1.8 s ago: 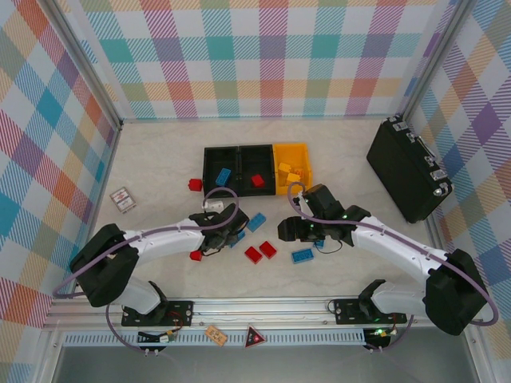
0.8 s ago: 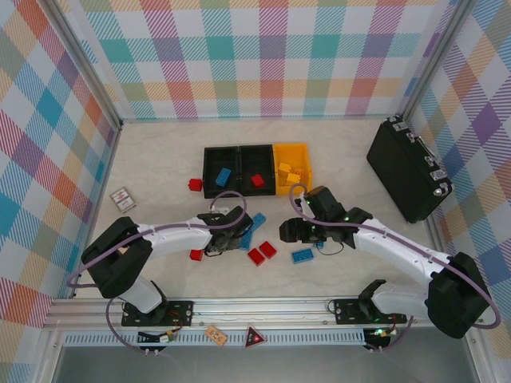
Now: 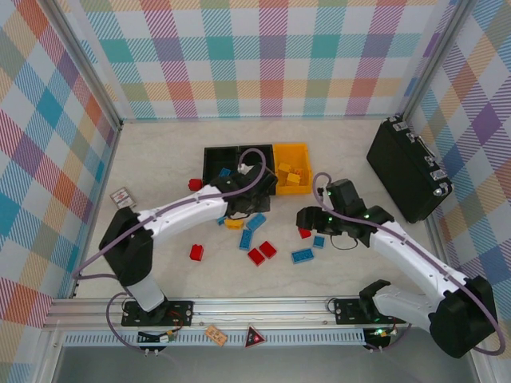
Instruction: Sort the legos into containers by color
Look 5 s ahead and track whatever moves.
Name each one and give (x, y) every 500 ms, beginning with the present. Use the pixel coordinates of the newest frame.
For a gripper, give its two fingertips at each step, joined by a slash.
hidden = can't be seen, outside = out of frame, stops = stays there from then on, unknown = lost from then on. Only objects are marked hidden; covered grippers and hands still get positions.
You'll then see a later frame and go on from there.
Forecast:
long yellow brick: (234, 224) (234, 224) (234, 224) (234, 224) (234, 224) (234, 224) (234, 224) hidden (235, 225) (243, 214) (267, 191)
robot's left gripper: (254, 202)/(263, 202) (288, 179)/(296, 180) (288, 161)/(296, 161) (286, 163)/(299, 163) (269, 177)/(284, 177) (229, 211)/(249, 205) (222, 220)/(241, 206) (223, 227)/(239, 213) (230, 224)/(235, 220) (235, 208)/(241, 205) (259, 190)/(265, 188)
robot's right gripper: (299, 220)/(314, 223) (310, 209)/(324, 213) (313, 208)/(327, 213) (313, 211)/(328, 216) (311, 214)/(325, 219) (297, 226)/(311, 229) (291, 229)/(305, 231) (291, 229)/(305, 231) (292, 229)/(307, 231) (293, 230)/(308, 232) (297, 217)/(312, 220)

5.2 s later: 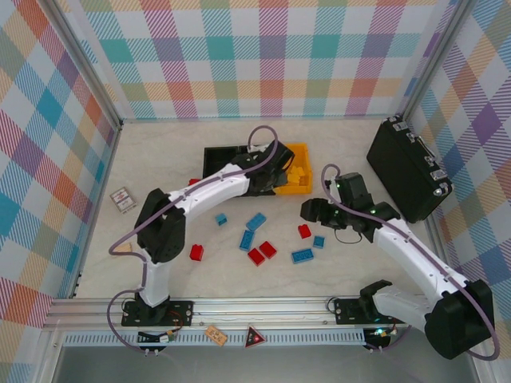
long yellow brick: (279, 180) (295, 170) (298, 169) (301, 170) (301, 170) (301, 170) (301, 170) (301, 170) (301, 170) hidden hidden
robot's left gripper: (270, 180)/(276, 178) (291, 159)/(296, 157) (290, 157)/(296, 155) (289, 158)/(302, 154) (282, 162)/(296, 158) (260, 197)/(275, 195) (244, 236)/(258, 236) (243, 238)/(257, 238) (235, 243)/(250, 242) (214, 240)/(227, 235) (196, 243)/(209, 236)
robot's right gripper: (303, 212)/(317, 216) (313, 205)/(327, 211) (317, 204)/(331, 210) (317, 206)/(330, 212) (317, 208)/(331, 214) (317, 226)/(331, 231) (314, 240)/(330, 245) (315, 242)/(327, 245) (312, 229)/(320, 231) (269, 206)/(277, 206) (235, 188)/(242, 187)

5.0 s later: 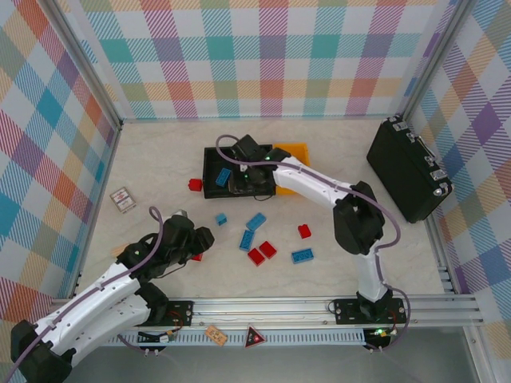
long blue brick: (302, 255) (302, 255) (302, 255) (302, 255) (302, 255) (302, 255) (301, 255) (296, 251) (280, 230) (265, 209) (247, 187)
robot's left gripper: (196, 243)/(209, 236) (194, 245)/(207, 238) (192, 247)/(205, 239) (199, 247)/(212, 240) (217, 246)/(231, 243) (224, 249)/(238, 247) (225, 250)/(239, 248) (225, 250)/(240, 248) (222, 247)/(236, 244) (197, 243)/(213, 237) (188, 238)/(204, 231)
robot's right gripper: (235, 188)/(243, 187) (224, 180)/(232, 179) (223, 178)/(235, 176) (239, 189)/(254, 187) (270, 217)/(291, 218) (297, 237)/(319, 249) (296, 244)/(315, 257) (298, 250)/(308, 257) (298, 244)/(305, 248) (272, 201)/(279, 204) (240, 176)/(247, 178)

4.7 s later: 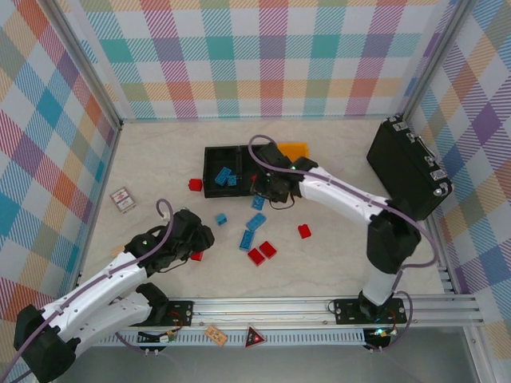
long blue brick: (259, 200) (240, 178) (223, 160) (218, 165) (214, 174) stops
robot's left gripper: (192, 242)/(207, 236) (188, 239)/(204, 231) (189, 239)/(204, 232) (191, 240)/(206, 233) (192, 239)/(207, 232) (196, 241)/(210, 234) (205, 241)/(221, 235) (208, 227)/(226, 219) (214, 219)/(228, 214) (217, 216)/(224, 213) (219, 171)/(226, 169)
robot's right gripper: (258, 191)/(265, 193) (233, 166)/(240, 169) (222, 152)/(229, 155) (217, 158)/(224, 161) (211, 158)/(223, 162) (226, 160)/(239, 163) (261, 204)/(274, 207) (273, 227)/(288, 230) (271, 231)/(286, 234) stops

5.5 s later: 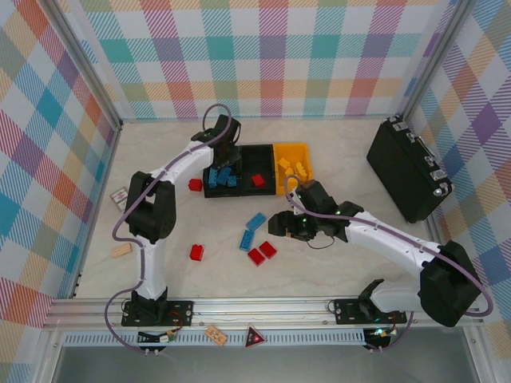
robot's left gripper: (222, 160)/(229, 157) (223, 154)/(230, 151) (220, 155)/(231, 150) (219, 160)/(231, 155) (237, 194)/(251, 193) (237, 228)/(252, 230) (238, 239)/(253, 243) (240, 239)/(247, 241) (232, 225)/(240, 226) (221, 189)/(229, 188) (221, 163)/(228, 162)
robot's right gripper: (269, 230)/(284, 233) (270, 231)/(284, 234) (269, 229)/(283, 233) (272, 229)/(287, 232) (278, 233)/(294, 235) (280, 245)/(295, 247) (280, 247)/(295, 249) (279, 248)/(294, 250) (273, 240)/(288, 242) (264, 228)/(279, 230) (262, 227)/(277, 229)

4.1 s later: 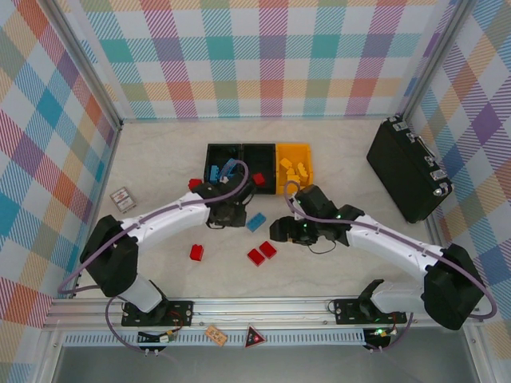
robot's left gripper: (229, 217)/(237, 218) (221, 182)/(229, 181) (221, 162)/(228, 161) (219, 156)/(226, 156) (215, 160)/(226, 160) (210, 155)/(224, 154) (193, 172)/(209, 169) (172, 180)/(190, 171) (181, 189)/(196, 176) (186, 192)/(198, 181) (186, 192)/(192, 187)
robot's right gripper: (271, 236)/(286, 238) (263, 227)/(277, 229) (262, 227)/(277, 229) (262, 228)/(277, 230) (260, 227)/(275, 229) stops

